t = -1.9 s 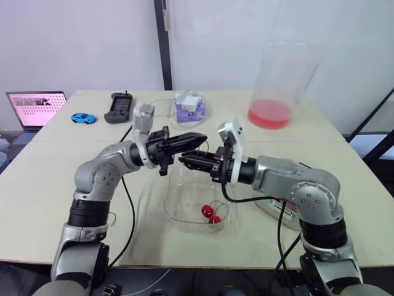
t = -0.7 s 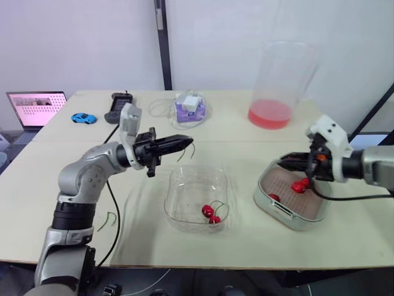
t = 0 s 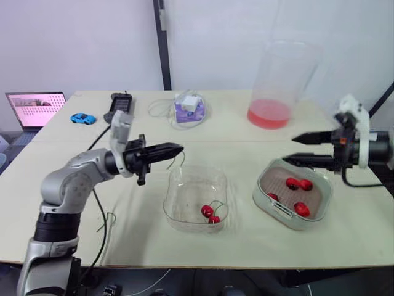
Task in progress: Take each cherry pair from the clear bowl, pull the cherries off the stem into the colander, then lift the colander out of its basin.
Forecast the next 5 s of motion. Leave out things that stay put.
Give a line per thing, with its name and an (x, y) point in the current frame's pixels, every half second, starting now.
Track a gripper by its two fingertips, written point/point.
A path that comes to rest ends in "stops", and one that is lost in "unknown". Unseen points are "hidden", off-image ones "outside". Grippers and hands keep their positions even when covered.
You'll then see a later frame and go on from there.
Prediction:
red cherry: (305, 184) (306, 186) (307, 186) (304, 184) (298, 180) hidden (286, 171) (285, 171) hidden hidden hidden
green cherry stem: (177, 159) (119, 216) (116, 218) (114, 220) (111, 222) stops
left gripper: (184, 147)/(183, 149) (129, 205)/(128, 207) (112, 200)/(122, 204) (117, 187)/(127, 200) (142, 172)/(145, 197) (146, 177)/(150, 202) (146, 179)/(152, 205) (148, 178)/(154, 204) (150, 178)/(156, 203) (153, 178)/(159, 204) (156, 179)/(162, 205)
right gripper: (291, 140)/(281, 158) (238, 145)/(245, 170) (237, 148)/(243, 173) (233, 152)/(236, 179) (215, 165)/(214, 192) (199, 190)/(197, 212) (204, 202)/(201, 216) (206, 208)/(205, 218) (206, 203)/(204, 211) (209, 201)/(206, 210) (210, 201)/(206, 213)

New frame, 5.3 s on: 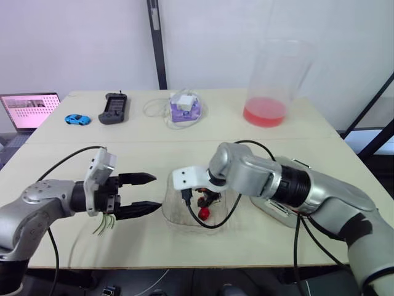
red cherry: (203, 202) (204, 205) (204, 203) (206, 202) (195, 195) (188, 195) (188, 196) (188, 196) (190, 196) (193, 165) (188, 157)
red cherry: (204, 213) (205, 215) (207, 216) (212, 213) (193, 208) (199, 199) (199, 199) (199, 198) (201, 197) (208, 164) (201, 152)
green cherry stem: (215, 200) (215, 204) hidden hidden hidden hidden hidden hidden hidden (195, 152) (187, 144)
left gripper: (156, 178)/(162, 204) (154, 176)/(159, 202) (155, 176)/(159, 202) (156, 176)/(159, 202) (156, 175)/(159, 201) (156, 176)/(159, 202) (154, 177)/(157, 202) (153, 177)/(155, 202) (152, 176)/(154, 200) (158, 143)/(162, 162) (179, 138)/(183, 152)
right gripper: (204, 196)/(199, 206) (202, 197)/(198, 204) (204, 198)/(200, 209) (208, 199)/(204, 208) (198, 194)/(200, 208) (198, 188)/(194, 205) (199, 191)/(197, 207) (200, 194)/(200, 208) (203, 194)/(202, 203) (206, 158)/(206, 170) (197, 146)/(200, 158)

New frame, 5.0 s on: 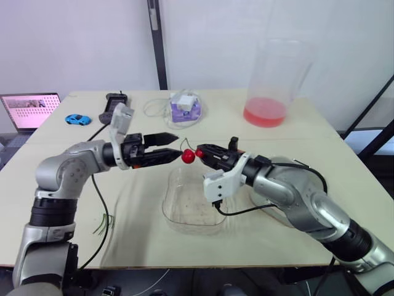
red cherry: (188, 157) (186, 158) (184, 160) (183, 163) (184, 171) (188, 175) stops
red cherry: (201, 152) (199, 154) (198, 156) (197, 160) (199, 168) (202, 172) (204, 171) (212, 169) (249, 164) (283, 165) (299, 184)
green cherry stem: (187, 144) (185, 146) (183, 148) (182, 151) (183, 160) (187, 163) (188, 163) (189, 162) (189, 162) (190, 162) (190, 165)
left gripper: (179, 138)/(183, 152) (183, 139)/(185, 150) (187, 141)/(188, 147) (191, 144)/(190, 146) (192, 152)/(191, 154) (197, 156)/(196, 158) (198, 155)/(198, 157) (197, 154)/(197, 156) (196, 153)/(196, 156) (195, 153)/(194, 156) (194, 156)/(194, 158)
right gripper: (197, 146)/(200, 158) (198, 144)/(200, 162) (198, 141)/(199, 166) (201, 141)/(200, 170) (213, 150)/(204, 178) (200, 165)/(194, 179) (202, 165)/(196, 178) (211, 164)/(205, 176) (248, 159)/(243, 171) (283, 158)/(278, 172) (285, 163)/(279, 189)

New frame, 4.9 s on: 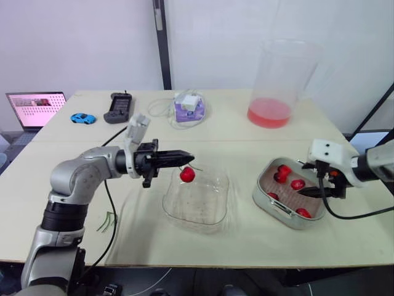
red cherry: (187, 175) (186, 173) (188, 171) (188, 170) (188, 169) (228, 173) (267, 178) (298, 183) (299, 189) (300, 196) (301, 201)
red cherry: (298, 184) (301, 182) hidden hidden hidden hidden hidden (294, 175) hidden hidden hidden
green cherry stem: (190, 165) (188, 163) (190, 161) (190, 161) (190, 160) (190, 161) (190, 161) (184, 165) (157, 182) (130, 200) (114, 210)
left gripper: (195, 157)/(194, 158) (193, 154)/(192, 156) (194, 152)/(193, 154) (195, 152)/(194, 154) (195, 151)/(194, 154) (193, 151)/(193, 154) (192, 152)/(192, 154) (186, 156)/(185, 158) (158, 176)/(158, 178) (131, 196)/(130, 199) (115, 200)/(115, 206)
right gripper: (302, 166)/(297, 192) (215, 151)/(210, 176) (188, 160)/(179, 183) (188, 161)/(177, 179) (187, 163)/(179, 175) (226, 167)/(218, 180) (265, 172)/(258, 184) (292, 173)/(286, 187) (268, 164)/(267, 184) (244, 154)/(248, 180) (231, 151)/(237, 181)

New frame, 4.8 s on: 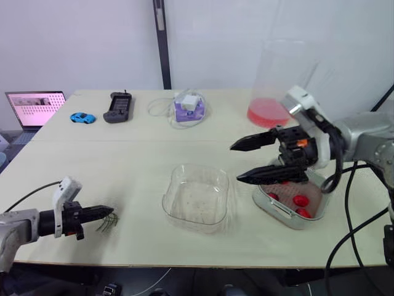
pale green colander: (293, 194) (293, 194) (293, 194) (293, 194) (293, 194) (293, 194) (293, 194) (294, 193) (295, 192) (298, 184) (302, 175)
red cherry: hidden hidden hidden (295, 175) (294, 175) hidden hidden hidden hidden hidden (299, 162)
red cherry: (283, 178) (283, 178) (283, 178) (283, 178) (283, 178) hidden hidden hidden hidden (286, 176) (290, 169)
red cherry: hidden hidden (284, 170) (284, 170) (284, 170) hidden (284, 170) (284, 170) (284, 170) (286, 166) (290, 159)
left gripper: (114, 208)/(113, 211) (116, 187)/(117, 200) (134, 166)/(136, 188) (199, 151)/(196, 177) (201, 154)/(199, 180) (198, 154)/(198, 179) (196, 152)/(197, 178) (195, 152)/(197, 178) (194, 153)/(196, 178) (197, 150)/(199, 175) (200, 147)/(202, 172)
right gripper: (230, 149)/(236, 178) (234, 155)/(238, 184) (251, 166)/(250, 194) (301, 188)/(285, 214) (290, 195)/(275, 219) (281, 197)/(268, 217) (279, 199)/(271, 212) (280, 202)/(275, 209) (280, 203)/(276, 208) (286, 200)/(282, 205) (291, 194)/(288, 199)

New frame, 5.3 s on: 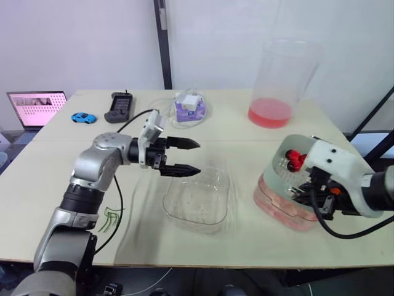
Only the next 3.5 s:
pale green colander: (304, 172) (304, 172) (305, 173) (304, 173) (289, 150) (235, 142) (231, 152) (231, 152)
red cherry: (303, 159) (304, 159) (304, 160) (303, 160) (289, 140) (232, 137) (227, 146) (227, 146)
red cherry: (294, 166) (295, 166) (295, 167) (293, 168) (280, 148) (231, 146) (226, 155) (226, 155)
red cherry: (292, 155) (293, 155) (294, 156) (292, 157) (278, 136) (224, 137) (219, 147) (219, 147)
left gripper: (201, 146)/(201, 171) (200, 146)/(200, 172) (199, 147)/(199, 172) (196, 148)/(197, 173) (180, 153)/(184, 176) (150, 167)/(161, 188) (136, 159)/(152, 179) (129, 157)/(144, 177)
right gripper: (295, 193)/(292, 198) (295, 192)/(292, 197) (295, 193)/(292, 198) (295, 194)/(291, 198) (284, 167)/(281, 173) (236, 152)/(235, 163) (242, 145)/(243, 168) (286, 120)/(279, 143)

